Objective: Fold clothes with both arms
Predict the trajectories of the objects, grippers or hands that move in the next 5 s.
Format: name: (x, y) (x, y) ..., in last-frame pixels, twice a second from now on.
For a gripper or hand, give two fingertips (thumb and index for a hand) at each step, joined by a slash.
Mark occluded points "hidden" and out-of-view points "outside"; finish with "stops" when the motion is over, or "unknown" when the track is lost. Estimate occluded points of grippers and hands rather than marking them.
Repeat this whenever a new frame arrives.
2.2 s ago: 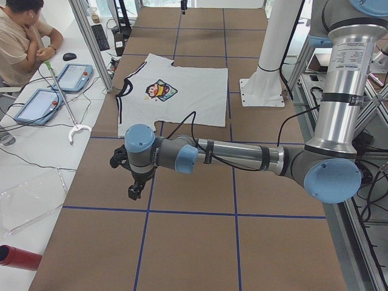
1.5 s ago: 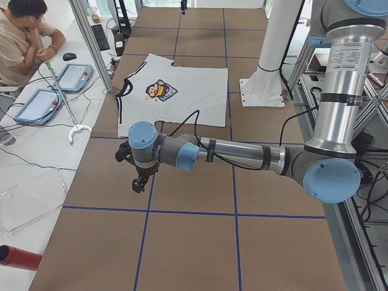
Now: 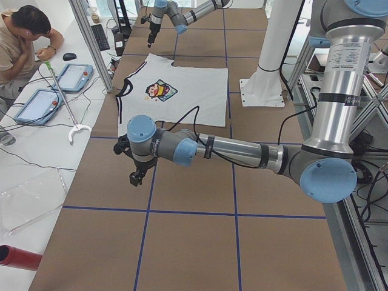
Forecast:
hand on the left: (21, 40)/(27, 38) (32, 51)/(36, 49) (36, 58)/(40, 57) (36, 64)/(40, 63) (35, 66)/(39, 66) (34, 67)/(38, 67) (32, 68)/(36, 68) (30, 73)/(34, 73) stops
hand on the right: (39, 51)/(36, 55) (36, 56)/(35, 62) (38, 58)/(38, 63) (42, 57)/(45, 60) (44, 57)/(47, 59) (44, 57)/(47, 59) (44, 57)/(47, 59) (30, 60)/(34, 65) (22, 50)/(23, 53) (15, 37)/(12, 38) (12, 33)/(9, 33)
robot's left gripper: (140, 183)/(153, 166) (140, 182)/(153, 165) (139, 182)/(153, 165) (139, 182)/(153, 166) (140, 183)/(153, 167) (140, 184)/(154, 167) (140, 182)/(153, 166) (139, 182)/(153, 165) (136, 174)/(148, 158) (137, 156)/(143, 140) (130, 146)/(133, 131)
robot's right gripper: (150, 47)/(153, 43) (146, 53)/(150, 48) (147, 55)/(151, 50) (148, 56)/(152, 52) (150, 55)/(150, 54) (147, 55)/(147, 55) (146, 61)/(146, 61) (139, 67)/(139, 67) (139, 72)/(141, 69) (142, 67)/(147, 63) (148, 60)/(153, 57)

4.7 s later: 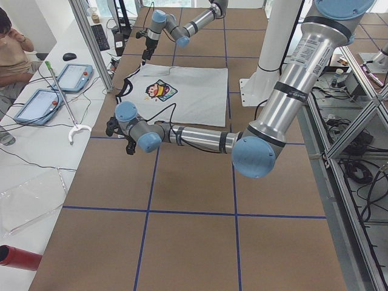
hand on the left: (28, 75)/(33, 76) (28, 75)/(33, 76) (28, 75)/(33, 76) (29, 73)/(34, 74) (30, 73)/(34, 73) (30, 73)/(34, 73) (33, 66)/(37, 67) (39, 51)/(44, 52) (42, 50)/(46, 52) (44, 52)/(48, 56) (45, 53)/(48, 58)
hand on the right: (12, 33)/(8, 33) (12, 33)/(9, 33) (13, 34)/(9, 34) (24, 48)/(23, 50) (37, 62)/(41, 66) (41, 60)/(43, 63) (42, 55)/(42, 57) (40, 47)/(37, 48) stops
robot's left gripper: (134, 152)/(138, 136) (127, 143)/(129, 129) (124, 139)/(126, 129) (124, 139)/(125, 132) (124, 134)/(124, 133) (128, 113)/(128, 113) (130, 105)/(130, 105) (127, 103)/(127, 102) (137, 100)/(138, 91) (155, 105)/(156, 94) (164, 108)/(166, 96)
robot's right gripper: (144, 65)/(149, 60) (151, 58)/(155, 54) (155, 56)/(159, 52) (156, 56)/(160, 52) (156, 56)/(160, 52) (155, 55)/(159, 51) (156, 55)/(159, 51) (156, 55)/(160, 51) (165, 58)/(169, 55) (199, 68)/(203, 64) (219, 70)/(224, 66)

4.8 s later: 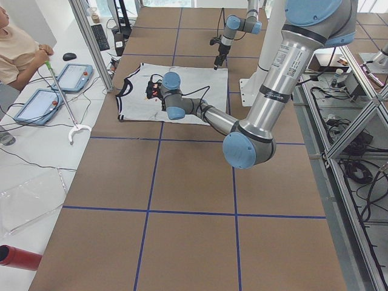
hand on the right: (42, 47)/(38, 48) (42, 47)/(38, 48) (42, 47)/(38, 48) (42, 47)/(38, 48) (42, 47)/(38, 48) (41, 45)/(37, 45) (39, 43)/(36, 41) (37, 40)/(35, 36) (31, 31)/(29, 27) (22, 17)/(19, 14) (13, 4)/(10, 2)
robot's left gripper: (163, 108)/(164, 96) (165, 109)/(167, 96) (166, 110)/(167, 98) (166, 111)/(168, 98) (167, 109)/(168, 96) (178, 105)/(177, 92) (208, 112)/(205, 100) (228, 125)/(224, 116) (232, 126)/(228, 119) (230, 122)/(230, 122) (232, 124)/(228, 118)
robot's right gripper: (215, 70)/(219, 66) (221, 71)/(226, 67) (222, 71)/(227, 68) (224, 72)/(227, 70) (227, 71)/(227, 71) (228, 67)/(228, 67) (229, 63)/(229, 63) stops

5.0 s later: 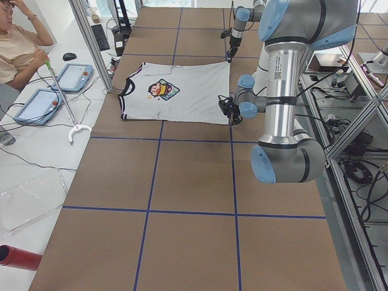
white printed T-shirt: (177, 93) (177, 93) (177, 93) (177, 92) (178, 91) (178, 90) (175, 91) (170, 92) (164, 92) (159, 92) (158, 92)
hand on the right: (13, 4)/(10, 2) (14, 5)/(10, 2) (14, 5)/(10, 2) (14, 5)/(10, 2) (15, 6)/(12, 2) (19, 7)/(16, 3) (24, 9)/(21, 5) (28, 12)/(25, 8) (31, 16)/(28, 12) stops
robot's left gripper: (232, 124)/(228, 118) (231, 125)/(228, 119) (230, 125)/(227, 120) (227, 122)/(227, 122) (227, 114)/(227, 113) (235, 100)/(235, 100) (230, 94)/(230, 94) (190, 97)/(190, 97) (160, 102)/(160, 102) (141, 112)/(141, 112) (135, 114)/(135, 114)
robot's right gripper: (229, 63)/(229, 63) (229, 63)/(229, 63) (229, 63)/(229, 63) (229, 63)/(229, 63) (229, 62)/(229, 62) (230, 56)/(230, 56) (223, 53)/(223, 53) (194, 55)/(194, 55) (170, 54)/(170, 54) (157, 57)/(157, 57) (151, 60)/(151, 60)

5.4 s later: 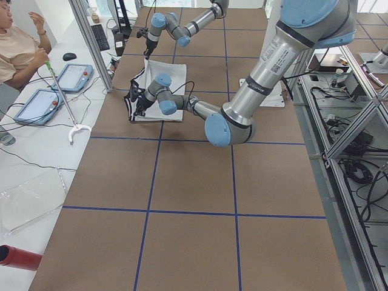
white printed T-shirt: (158, 92) (158, 92) (158, 92) (158, 92) (158, 92) (158, 92) (158, 92) (159, 92) (169, 88) (180, 85) (191, 83)
hand on the right: (32, 18)/(28, 13) (27, 17)/(23, 12) (23, 17)/(17, 11) (20, 15)/(14, 9) (17, 12)/(12, 7) (17, 13)/(12, 7) (18, 13)/(13, 8) (19, 14)/(14, 9) (22, 17)/(18, 11) (26, 19)/(22, 13) (29, 21)/(26, 15)
robot's left gripper: (135, 115)/(135, 115) (134, 115)/(134, 115) (133, 117)/(133, 111) (134, 116)/(135, 108) (138, 118)/(138, 109) (138, 119)/(139, 110) (138, 120)/(139, 111) (138, 121)/(139, 112) (141, 117)/(142, 103) (153, 112)/(153, 97) (171, 98)/(169, 84)
robot's right gripper: (147, 60)/(148, 60) (146, 60)/(146, 59) (145, 60)/(148, 56) (159, 62)/(163, 59) (175, 65)/(180, 63) (181, 66)/(186, 63) (183, 68)/(187, 66) (185, 67)/(185, 67) (188, 62)/(188, 62) (208, 55)/(208, 55) (229, 57)/(229, 57)

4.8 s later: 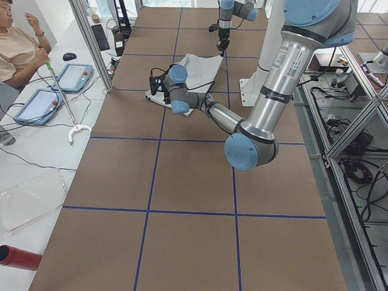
white printed T-shirt: (187, 83) (197, 82) (208, 81) (210, 81) (210, 81) (210, 81) (209, 82) (203, 84) (197, 86) (189, 89) (179, 93)
hand on the left: (44, 52)/(48, 57) (44, 52)/(48, 57) (44, 52)/(48, 57) (44, 52)/(48, 57) (44, 52)/(48, 57) (44, 52)/(48, 57) (44, 52)/(48, 57) (43, 53)/(47, 58) (42, 55)/(46, 59) (42, 56)/(44, 61) (43, 58)/(43, 63)
hand on the right: (28, 21)/(25, 15) (30, 22)/(27, 16) (32, 23)/(29, 18) (28, 20)/(25, 14) (23, 16)/(20, 9) (21, 14)/(17, 7) (24, 21)/(20, 17) (24, 32)/(22, 32) (24, 43)/(24, 48) (28, 48)/(31, 53) (34, 51)/(39, 55)
robot's left gripper: (164, 101)/(162, 87) (183, 94)/(180, 80) (200, 95)/(195, 81) (209, 103)/(203, 91) (207, 110)/(202, 101) (208, 112)/(203, 105) (206, 112)/(203, 107) (200, 109)/(199, 109) (174, 105)/(174, 105) (140, 96)/(140, 96) (130, 96)/(130, 93)
robot's right gripper: (221, 57)/(222, 57) (242, 57)/(242, 57) (247, 56)/(248, 55) (221, 49)/(228, 46) (204, 49)/(212, 47) (203, 49)/(211, 48) (203, 49)/(211, 48) (203, 49)/(211, 48) (202, 50)/(211, 49) (202, 52)/(210, 50) (201, 56)/(209, 54)

